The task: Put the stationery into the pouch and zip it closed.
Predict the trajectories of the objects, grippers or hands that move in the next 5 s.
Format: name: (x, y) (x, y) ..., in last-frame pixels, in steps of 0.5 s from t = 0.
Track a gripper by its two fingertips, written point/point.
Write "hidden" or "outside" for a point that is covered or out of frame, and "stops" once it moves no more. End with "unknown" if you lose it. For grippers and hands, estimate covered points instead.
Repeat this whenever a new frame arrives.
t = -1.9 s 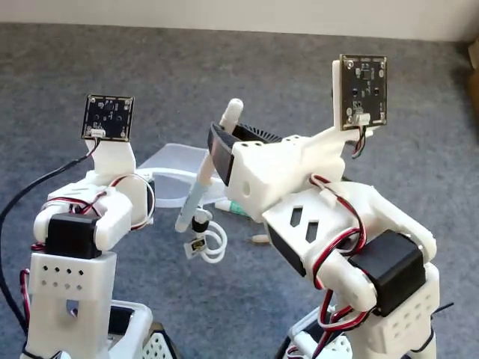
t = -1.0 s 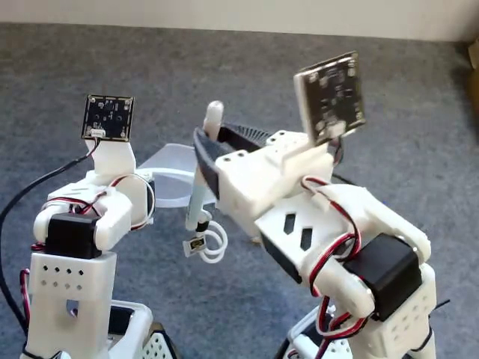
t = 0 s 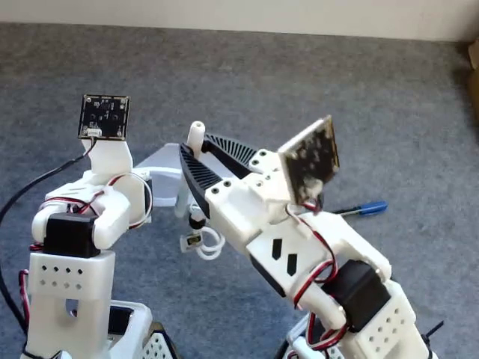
pastel pink and blue pen: (189, 170) (184, 152) (180, 155) (182, 166) (184, 177) hidden hidden hidden hidden hidden hidden
translucent white zipper pouch: (186, 174) (186, 174) (188, 174) (189, 172) (190, 171) (189, 171) (189, 171) (189, 171) (189, 171) (190, 168) (192, 164)
right gripper: (182, 145)/(204, 137) (179, 131)/(204, 123) (165, 147)/(185, 136) (169, 163)/(182, 149) (172, 178)/(180, 163) (174, 197)/(184, 171) (175, 212)/(187, 182) (192, 202)/(196, 196) (275, 172)/(280, 168) (300, 182)/(305, 178) (324, 192)/(330, 188)

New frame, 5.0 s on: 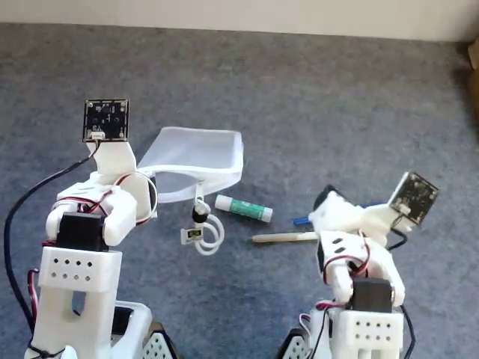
black pen with blue cap: (340, 214) (340, 214) (340, 214) (340, 214) (340, 214) (340, 214) (340, 214) (340, 214) (340, 214) (343, 211) (347, 206)
right gripper: (324, 192)/(330, 188) (329, 204)/(340, 195) (337, 209)/(352, 195) (349, 211)/(364, 195) (355, 211)/(368, 193) (360, 210)/(372, 191) (366, 210)/(378, 190) (369, 213)/(377, 193) (371, 212)/(372, 198) (376, 206)/(373, 194) (383, 196)/(379, 185)

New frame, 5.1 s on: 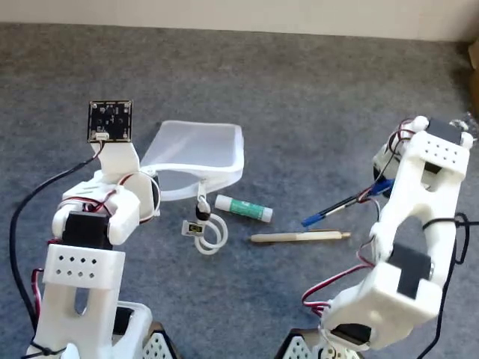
black pen with blue cap: (349, 203) (340, 192) (326, 177) (302, 154) (279, 131) (245, 117) (213, 129) (194, 158) (196, 170) stops
left gripper: (144, 176)/(151, 176) (142, 173)/(149, 173) (142, 170)/(149, 170) (144, 166)/(152, 166) (146, 162)/(154, 162) stops
right gripper: (386, 192)/(382, 181) (376, 174)/(370, 163) (359, 152)/(356, 143) (330, 123)/(338, 117) (302, 94)/(321, 92) (258, 78)/(284, 78) (207, 99)/(230, 91) (174, 152)/(186, 137) (177, 170)/(188, 154) (183, 171)/(197, 153) (192, 173)/(210, 153)

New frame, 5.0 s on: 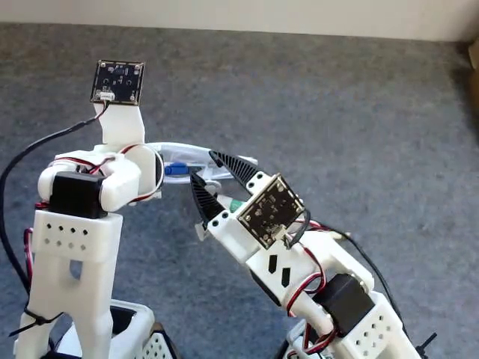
black pen with blue cap: (196, 168) (196, 168) (195, 168) (171, 158) (152, 159) stops
beige pen: (300, 237) (300, 237) (300, 237) (300, 237) (300, 237) (300, 237) (300, 237) (300, 233) (300, 234) (302, 252) hidden
translucent white zipper pouch: (197, 163) (197, 163) (196, 162) (175, 152) (156, 153) stops
left gripper: (146, 160)/(153, 160) (146, 160)/(153, 160) (145, 159)/(152, 159) (119, 153)/(126, 153) (106, 156)/(113, 155) stops
right gripper: (192, 173)/(210, 153) (234, 147)/(253, 132) (285, 159)/(307, 149) (293, 184)/(316, 176) (266, 215)/(291, 203) (255, 227)/(281, 213) (257, 242)/(280, 224) (260, 244)/(275, 227) (263, 244)/(272, 230) (268, 247)/(277, 235) (273, 234)/(282, 225)

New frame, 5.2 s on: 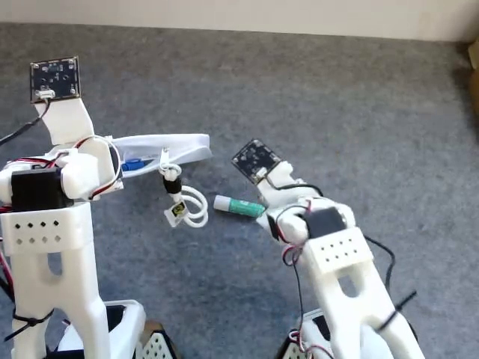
beige pen: hidden hidden (263, 204) (246, 194) (218, 173) (197, 166) (169, 153) (149, 140) (154, 149) (157, 169) (158, 168)
right gripper: (275, 225)/(284, 217) (265, 196)/(277, 190) (246, 191)/(259, 185) (229, 181)/(244, 176) (203, 163)/(220, 153) (190, 162)/(211, 148) (162, 150)/(178, 135) (135, 131)/(152, 120) (138, 143)/(151, 133) (139, 171)/(152, 154) (151, 175)/(169, 149)

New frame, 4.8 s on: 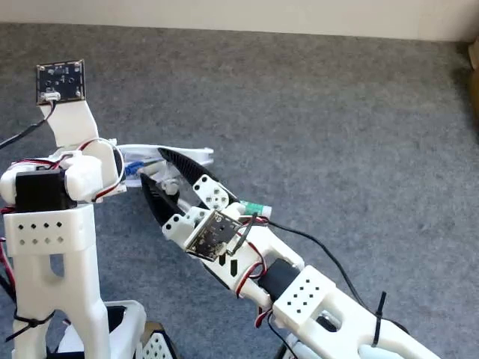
black pen with blue cap: (152, 163) (152, 160) (152, 160) (152, 160) (145, 159) (122, 166) (122, 166) (122, 166) (122, 166) (122, 166) (132, 164)
beige pen: (159, 169) (156, 165) (156, 165) (156, 165) (149, 164) (125, 169) (125, 169) (125, 169) (125, 169) (125, 169) (135, 167)
green and white glue stick: (242, 208) (242, 208) (242, 208) (242, 208) (242, 208) (242, 208) (242, 208) hidden hidden hidden (264, 235)
translucent white zipper pouch: (160, 163) (158, 160) (158, 160) (158, 160) (150, 158) (127, 159) (127, 159) (127, 159) (127, 159) (127, 159) (136, 159)
left gripper: (109, 159)/(117, 159) (108, 159)/(115, 159) (108, 159)/(115, 159) (108, 159)/(115, 159) (98, 160)/(106, 159) (79, 168)/(87, 165) (79, 168)/(86, 165) (79, 168)/(86, 165) (79, 168)/(86, 165) (79, 168)/(86, 165) (89, 167)/(97, 165)
right gripper: (141, 174)/(159, 149) (167, 177)/(186, 149) (227, 174)/(248, 154) (239, 197)/(263, 179) (234, 204)/(257, 188) (231, 215)/(253, 196) (231, 218)/(250, 198) (235, 223)/(251, 206) (238, 228)/(252, 214) (239, 235)/(252, 221) (249, 229)/(262, 216)

